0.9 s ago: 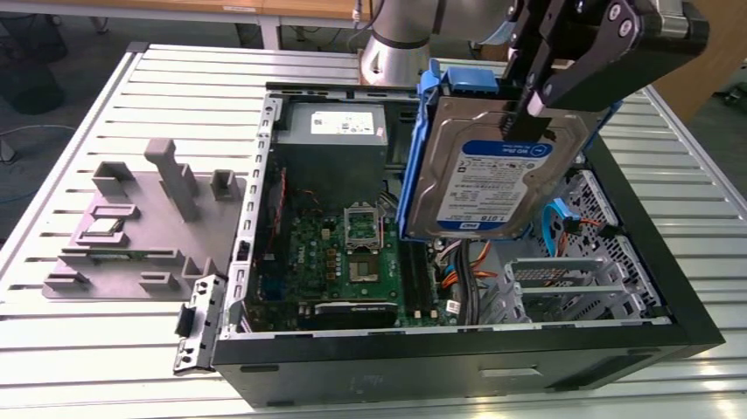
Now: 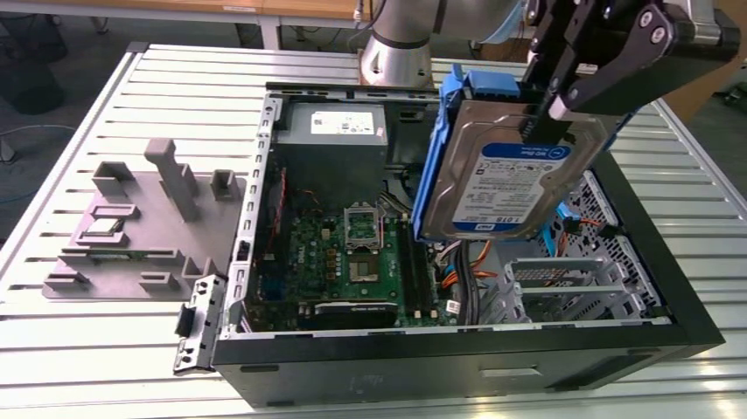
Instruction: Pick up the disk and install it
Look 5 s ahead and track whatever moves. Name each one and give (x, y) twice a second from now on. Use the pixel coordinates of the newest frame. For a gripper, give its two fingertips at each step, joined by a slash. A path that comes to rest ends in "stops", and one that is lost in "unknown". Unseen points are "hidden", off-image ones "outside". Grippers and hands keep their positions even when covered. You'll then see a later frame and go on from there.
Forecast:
hard disk in blue caddy: (512, 159) (519, 161) (525, 163) (531, 165) (538, 167) (540, 169) (540, 171) (541, 174) (543, 176) (548, 177) (554, 178)
gripper: (521, 109)/(530, 136) (532, 111)/(543, 138) (543, 113)/(554, 140) (549, 116)/(560, 143) (552, 120)/(563, 148) (553, 121)/(564, 148) (551, 124)/(562, 151) (549, 128)/(560, 155) (550, 130)/(561, 157) (555, 132)/(566, 159) (563, 133)/(574, 160)

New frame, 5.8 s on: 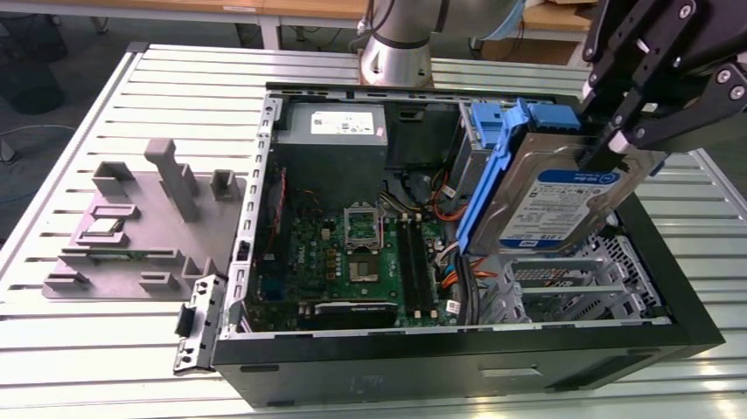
hard disk in blue caddy: (565, 182) (568, 185) (572, 188) (575, 191) (581, 195) (587, 198) (592, 201) (593, 201) (594, 202) (598, 204) (599, 206)
gripper: (573, 136)/(585, 163) (577, 139)/(589, 167) (580, 143)/(592, 171) (585, 147)/(597, 174) (591, 151)/(603, 178) (597, 155)/(610, 182) (602, 159)/(616, 186) (603, 159)/(616, 186) (604, 159)/(618, 186) (608, 160)/(622, 187) (612, 162)/(626, 189)

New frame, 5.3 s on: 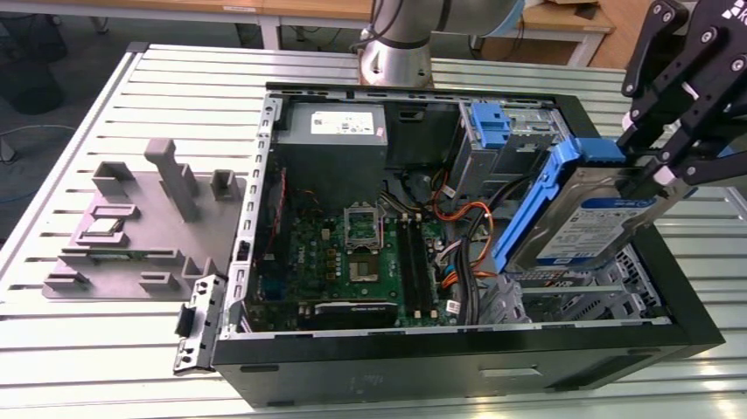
hard disk in blue caddy: (600, 207) (602, 210) (605, 212) (609, 214) (612, 215) (614, 216) (615, 216) (615, 216) (618, 217) stops
gripper: (612, 163)/(627, 190) (613, 166)/(628, 193) (616, 168)/(632, 195) (621, 171)/(637, 198) (624, 172)/(641, 200) (628, 174)/(644, 201) (629, 174)/(645, 201) (630, 174)/(646, 201) (634, 175)/(650, 202) stops

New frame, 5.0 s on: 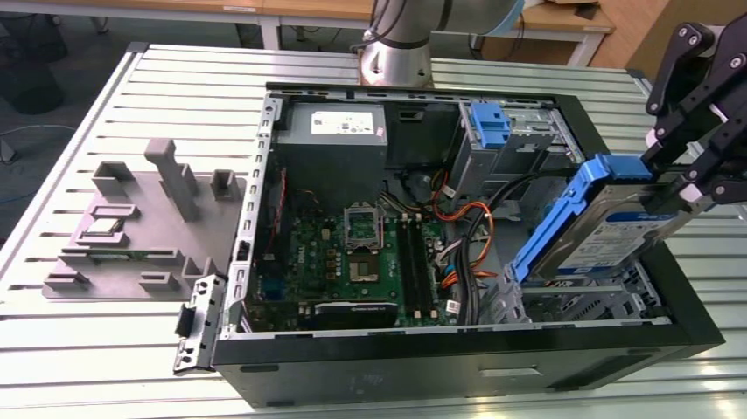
hard disk in blue caddy: (621, 220) (624, 221) (624, 222) (623, 222) (622, 223) (622, 223) (621, 224) (620, 225) (617, 227) (613, 231) (610, 234)
gripper: (635, 178)/(651, 205) (639, 179)/(655, 206) (638, 180)/(655, 207) (638, 180)/(654, 207) (637, 181)/(653, 208) (635, 183)/(651, 209) (635, 183)/(650, 210) (634, 184)/(650, 211) (631, 187)/(647, 213) (627, 191)/(642, 217) (623, 195)/(638, 221)

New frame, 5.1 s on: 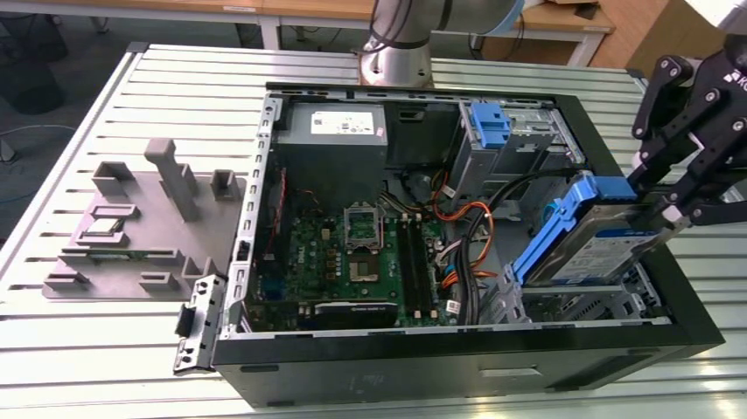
hard disk in blue caddy: (609, 235) (607, 238) (605, 241) (603, 243) (600, 246) (596, 250) (592, 254) (588, 259) (585, 263) stops
gripper: (623, 196)/(637, 222) (618, 201)/(633, 227) (615, 204)/(629, 230) (615, 205)/(629, 230) (613, 207)/(626, 233) (607, 213)/(620, 238) (601, 219)/(614, 244) (596, 225)/(608, 250) (592, 229)/(603, 254) stops

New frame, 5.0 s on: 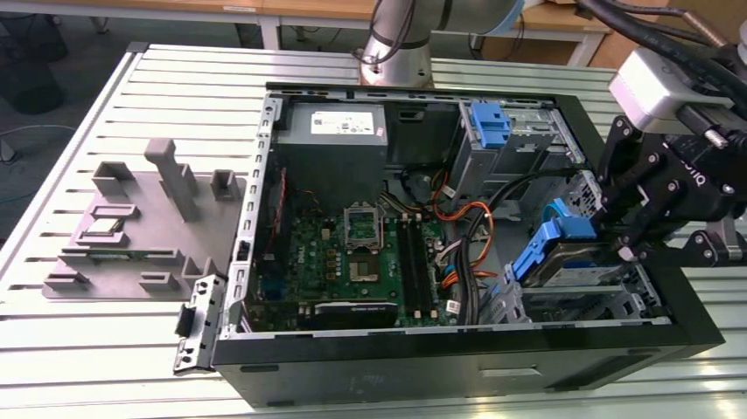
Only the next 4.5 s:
hard disk in blue caddy: (582, 265) (572, 276) (561, 286) (551, 297) stops

